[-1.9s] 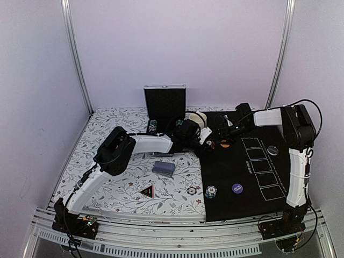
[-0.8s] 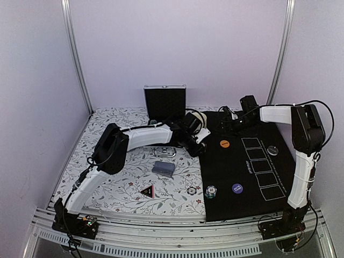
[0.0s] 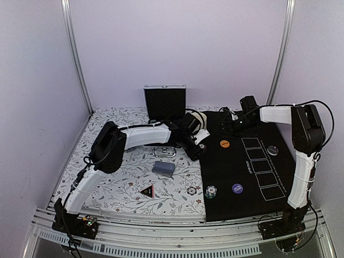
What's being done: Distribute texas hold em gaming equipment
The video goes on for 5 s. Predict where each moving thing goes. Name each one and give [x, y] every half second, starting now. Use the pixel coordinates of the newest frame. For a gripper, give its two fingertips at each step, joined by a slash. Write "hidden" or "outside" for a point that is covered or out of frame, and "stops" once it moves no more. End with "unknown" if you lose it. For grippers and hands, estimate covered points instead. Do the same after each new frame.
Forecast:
left gripper: [198, 156]/[205, 149] [190, 151]/[198, 145] [161, 147]/[169, 140] [150, 149]/[159, 143] [148, 149]/[157, 143] [147, 151]/[156, 145] [146, 159]/[155, 152] [146, 175]/[156, 168] [148, 196]/[158, 187] [147, 205]/[157, 195] [147, 207]/[156, 196]
right gripper: [219, 131]/[218, 126] [218, 125]/[218, 120] [203, 139]/[206, 135] [195, 153]/[204, 152] [197, 153]/[205, 152] [193, 153]/[204, 151] [211, 135]/[208, 125] [225, 127]/[211, 113] [228, 136]/[214, 123] [227, 148]/[215, 139] [227, 152]/[216, 144]

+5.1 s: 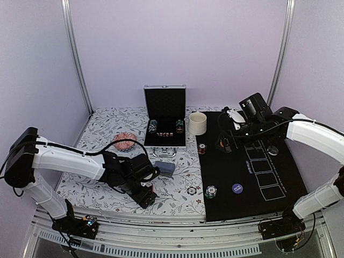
deck of blue-backed cards: [163, 169] [163, 169] [163, 169] [163, 169] [163, 169] [163, 169] [164, 169] [164, 168] [163, 167] [161, 163] [159, 155]
blue-backed playing card: [163, 167] [163, 167] [163, 167] [163, 167] [163, 167] [163, 167] [164, 167] [164, 166] [163, 166] [161, 162] [160, 154]
left gripper: [147, 207]/[156, 196] [147, 202]/[156, 192] [151, 194]/[159, 186] [160, 173]/[163, 156] [161, 172]/[165, 155] [162, 172]/[168, 155] [162, 175]/[175, 151] [164, 175]/[178, 154] [163, 175]/[179, 156] [160, 172]/[176, 153] [159, 164]/[173, 145]
right gripper: [227, 152]/[216, 145] [227, 154]/[216, 148] [226, 155]/[214, 150] [226, 156]/[213, 150] [227, 157]/[213, 152] [227, 159]/[214, 154] [227, 159]/[214, 154] [227, 159]/[214, 154] [227, 156]/[213, 150] [213, 148]/[204, 142] [180, 147]/[182, 142]

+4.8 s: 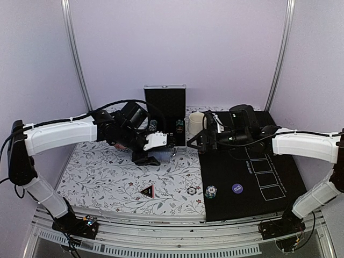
right gripper: [188, 145]/[190, 141] [163, 152]/[167, 145] [163, 150]/[167, 145] [165, 149]/[167, 144] [167, 150]/[168, 145] [167, 150]/[168, 147] [160, 150]/[163, 144] [158, 150]/[163, 144] [158, 151]/[162, 144] [161, 150]/[165, 144] [165, 149]/[167, 145]

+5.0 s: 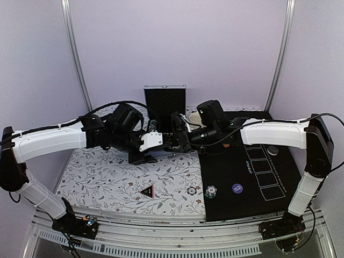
deck of blue-backed cards: [156, 153] [156, 153] [156, 153] [156, 153] [156, 153] [156, 153] [156, 156] [156, 158] stops
blue-backed playing card: [161, 151] [163, 151] [166, 150] [186, 139] [206, 129] [227, 118] [238, 138] [256, 145] [259, 152] [245, 156] [229, 162]
blue-backed playing card: hidden hidden [157, 152] [157, 152] [157, 152] [157, 152] [157, 155] [157, 157] stops
left gripper: [157, 161]/[170, 144] [157, 161]/[170, 144] [157, 160]/[170, 144] [157, 160]/[170, 144] [157, 161]/[170, 144] [156, 161]/[170, 144] [156, 165]/[171, 147] [156, 167]/[171, 149] stops
right gripper: [164, 149]/[167, 145] [167, 150]/[168, 147] [171, 149]/[171, 147] [192, 140]/[192, 137] [213, 130]/[213, 128] [234, 120]/[235, 118] [244, 139]/[244, 137] [261, 147]/[261, 144] [263, 153]/[264, 151] [251, 158]/[251, 155] [235, 162]/[236, 160]

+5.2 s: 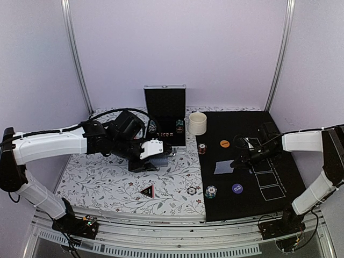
blue-backed playing card: [224, 167] [219, 177] [222, 177] stops
blue-backed playing card: [157, 159] [158, 160] [158, 160] [158, 161] [159, 162] [160, 162] [162, 162] [164, 162] [167, 162] [178, 154] [202, 139]
right gripper: [230, 167]/[231, 164] [225, 176]/[225, 174] [228, 177]/[229, 174] [227, 172]/[228, 166] [196, 162]/[198, 156] [166, 159]/[169, 154] [165, 160]/[168, 156] [165, 161]/[166, 157] [167, 161]/[168, 158] [179, 153]/[179, 150] [204, 139]/[204, 136]

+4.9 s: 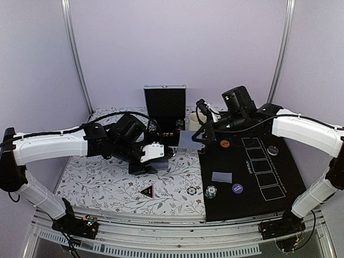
blue-backed playing card: [190, 140] [236, 134] [237, 139] [241, 136] [237, 133] [232, 131] [229, 131] stops
right gripper: [192, 140]/[192, 137] [238, 135]/[239, 133] [239, 140]/[240, 138] [242, 137]/[242, 134] [239, 133]/[240, 131] [230, 122]/[227, 117] [220, 109]/[212, 99] [185, 145]/[185, 141] [168, 160]/[171, 153] [165, 162]/[168, 155] [167, 161]/[168, 157]

